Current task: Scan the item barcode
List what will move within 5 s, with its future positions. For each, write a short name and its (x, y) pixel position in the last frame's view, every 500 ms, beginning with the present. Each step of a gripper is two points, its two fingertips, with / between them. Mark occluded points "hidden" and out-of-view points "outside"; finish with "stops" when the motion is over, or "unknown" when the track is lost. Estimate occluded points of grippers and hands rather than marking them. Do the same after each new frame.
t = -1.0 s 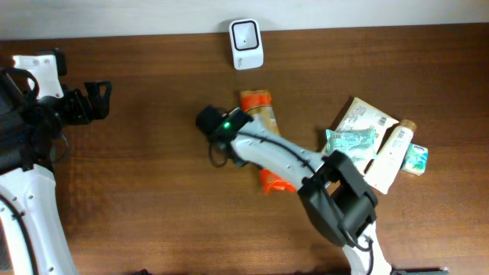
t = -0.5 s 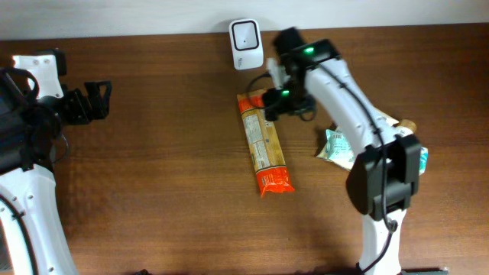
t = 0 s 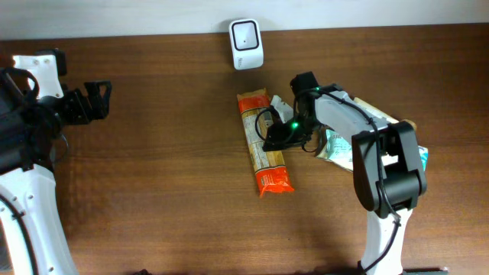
orange spaghetti packet: (264, 142) (255, 141) (257, 137) (261, 135) (256, 137) (264, 118) (250, 134) (240, 143) (250, 113) (270, 62) (268, 35)
right gripper: (264, 148)/(276, 136) (251, 155)/(264, 143) (259, 140)/(261, 127) (274, 139)/(279, 126) (267, 149)/(274, 135) (261, 131)/(275, 120) (249, 154)/(264, 139) (242, 159)/(256, 145) (250, 125)/(264, 112) (265, 71)/(281, 59) (267, 51)/(283, 43)

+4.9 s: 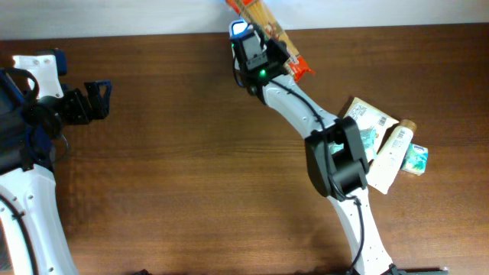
orange spaghetti packet: (269, 34) (264, 40) (312, 53) (384, 128) (387, 137) stops
white tube with tan cap: (390, 157) (390, 157) (390, 157) (390, 157) (404, 162) stops
small teal tissue pack: (415, 159) (415, 159) (415, 159) (415, 159) (426, 165) stops
left gripper: (88, 83)/(109, 82) (88, 83)/(109, 82) (88, 83)/(109, 82) (88, 83)/(109, 82) (88, 83)/(109, 82) (88, 83)/(109, 82) (88, 83)/(109, 82) (88, 83)/(109, 82) (92, 94)/(121, 96) (109, 140)/(155, 146) (118, 169)/(166, 171)
right gripper: (268, 50)/(284, 43) (264, 54)/(279, 45) (308, 70)/(329, 65) (374, 134)/(393, 137) (362, 95)/(405, 98) (370, 82)/(418, 83) (357, 120)/(405, 116) (338, 170)/(384, 160) stops

